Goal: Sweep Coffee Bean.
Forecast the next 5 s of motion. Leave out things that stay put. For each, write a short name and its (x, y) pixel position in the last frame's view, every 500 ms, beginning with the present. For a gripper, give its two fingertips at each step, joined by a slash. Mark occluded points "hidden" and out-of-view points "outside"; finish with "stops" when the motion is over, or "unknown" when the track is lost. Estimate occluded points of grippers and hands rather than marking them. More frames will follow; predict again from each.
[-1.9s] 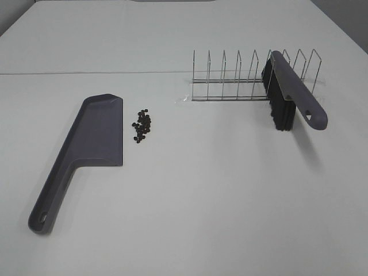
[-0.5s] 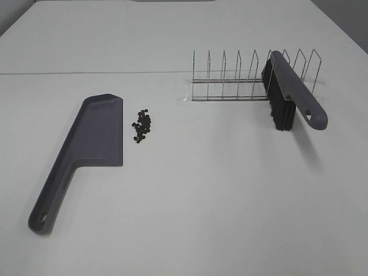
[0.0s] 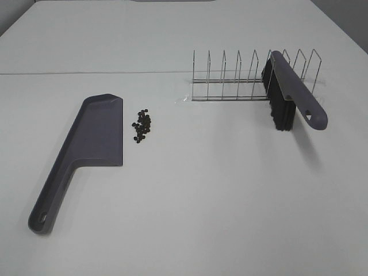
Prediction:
left gripper: outside outside outside outside outside outside (0, 159)/(12, 159) (4, 169)/(28, 168) (11, 181)/(49, 180) (22, 181)/(59, 182) (38, 183)/(72, 186)

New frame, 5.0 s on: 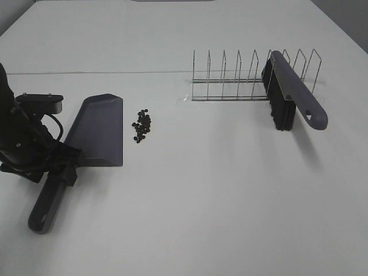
gray dustpan: (85, 151) (85, 152) (84, 149) (75, 120) (74, 122) (73, 123) (73, 123) (72, 123) (72, 123) (72, 123) (74, 135)
gray brush with black bristles: (290, 94) (290, 94) (290, 94) (290, 94) (290, 94) (290, 94) (290, 94) (290, 94) (291, 94) (296, 86) (286, 91)
left gripper: (38, 183)/(72, 186) (41, 187)/(68, 190) (43, 184)/(63, 187) (38, 136)/(57, 141) (36, 138)/(55, 143) (36, 139)/(55, 144) (36, 139)/(55, 144) (36, 139)/(55, 144) (36, 139)/(55, 144) (36, 139)/(55, 144) (36, 159)/(56, 164)
right gripper: outside outside outside outside outside outside (306, 52)/(335, 51) (287, 69)/(314, 69) (279, 98)/(300, 97) (285, 93)/(305, 91) (272, 99)/(293, 97)

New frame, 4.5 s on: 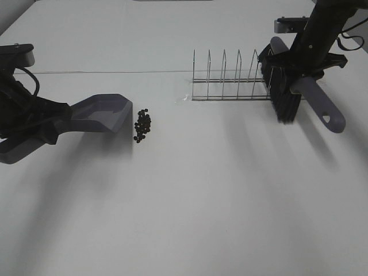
gray dustpan: (72, 123) (75, 136) (77, 149) (80, 157) (85, 155) stops
gray brush with black bristles: (297, 86) (285, 92) (273, 98) (257, 109) (235, 126) (207, 136) (166, 134) (136, 119) (173, 73) (246, 31) (264, 58)
coffee beans: (142, 125) (142, 125) (142, 125) (142, 125) (142, 125) (142, 126) (127, 133) (95, 148) stops
left gripper: (36, 139)/(55, 144) (36, 161)/(56, 165) (36, 183)/(57, 186) (38, 196)/(60, 199) (43, 195)/(65, 198) stops
right gripper: (286, 93)/(305, 91) (271, 100)/(292, 97) (257, 107)/(278, 103) (239, 118)/(261, 113) (220, 134)/(241, 129) (194, 145)/(214, 140) (156, 146)/(176, 139) (126, 131)/(148, 125) (163, 82)/(184, 76) (230, 34)/(252, 30) (249, 65)/(271, 59)

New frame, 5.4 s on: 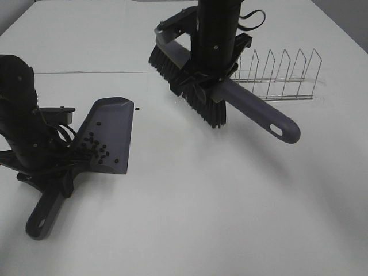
gray dustpan: (88, 156) (88, 156) (88, 156) (88, 156) (88, 156) (88, 156) (88, 156) (88, 156) (91, 151) (93, 147) (95, 145)
gray brush with black bristles: (214, 90) (195, 107) (192, 105) (192, 99) (193, 92) (185, 96) (169, 84) (155, 72) (168, 66) (180, 60) (185, 64)
coffee beans: (95, 148) (95, 148) (95, 148) (95, 148) (95, 148) (95, 148) (95, 148) (96, 148) (97, 144) (98, 140) (99, 138)
left gripper: (46, 194)/(68, 198) (46, 194)/(68, 198) (46, 194)/(68, 198) (46, 194)/(68, 198) (46, 194)/(68, 198) (46, 194)/(68, 198) (46, 194)/(68, 198) (46, 194)/(68, 198) (49, 190)/(71, 193) (52, 186)/(75, 188) (54, 183)/(77, 185)
right gripper: (204, 103)/(221, 94) (188, 119)/(202, 108) (185, 117)/(199, 106) (186, 111)/(199, 100) (186, 105)/(200, 95) (177, 108)/(191, 97) (162, 96)/(177, 86) (148, 85)/(164, 75) (158, 79)/(176, 71) (169, 73)/(188, 66) (173, 76)/(193, 71)

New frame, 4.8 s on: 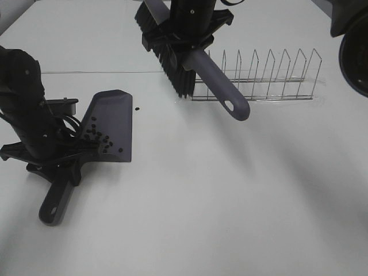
gray brush with black bristles: (187, 57) (181, 74) (177, 92) (177, 113) (153, 124) (165, 70) (216, 29) (268, 59) (320, 89) (336, 103) (327, 105)
right gripper: (175, 70)/(195, 64) (169, 86)/(190, 81) (165, 103)/(185, 99) (166, 124)/(185, 118) (144, 136)/(162, 128) (156, 79)/(174, 71) (203, 35)/(223, 27) (256, 67)/(277, 62) (309, 100)/(331, 96) (324, 113)/(346, 111) (314, 114)/(336, 111)

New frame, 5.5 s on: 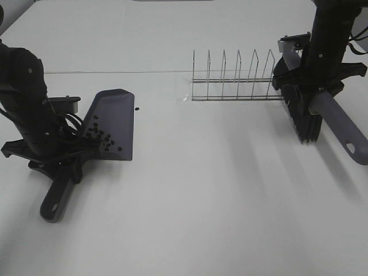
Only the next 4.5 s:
gray dustpan: (95, 144) (95, 144) (95, 144) (95, 144) (95, 144) (95, 144) (99, 139) (114, 141) (129, 144) (131, 149)
gray brush with black bristles: (317, 108) (320, 108) (318, 118) (305, 102) (298, 92) (285, 89) stops
coffee beans: (100, 137) (100, 137) (100, 137) (100, 137) (100, 137) (100, 137) (102, 131) (116, 133) (132, 136) (136, 142)
left gripper: (56, 181)/(78, 183) (56, 181)/(78, 183) (56, 181)/(78, 183) (56, 181)/(78, 183) (56, 181)/(78, 183) (56, 181)/(78, 183) (59, 176)/(81, 178) (73, 179)/(95, 181) (89, 183)/(111, 185) (91, 184)/(114, 185)
right gripper: (304, 114)/(325, 111) (305, 114)/(326, 110) (304, 124)/(325, 121) (293, 110)/(313, 106) (286, 100)/(306, 97) (275, 97)/(311, 93) (272, 61)/(315, 57) (271, 55)/(315, 52) stops

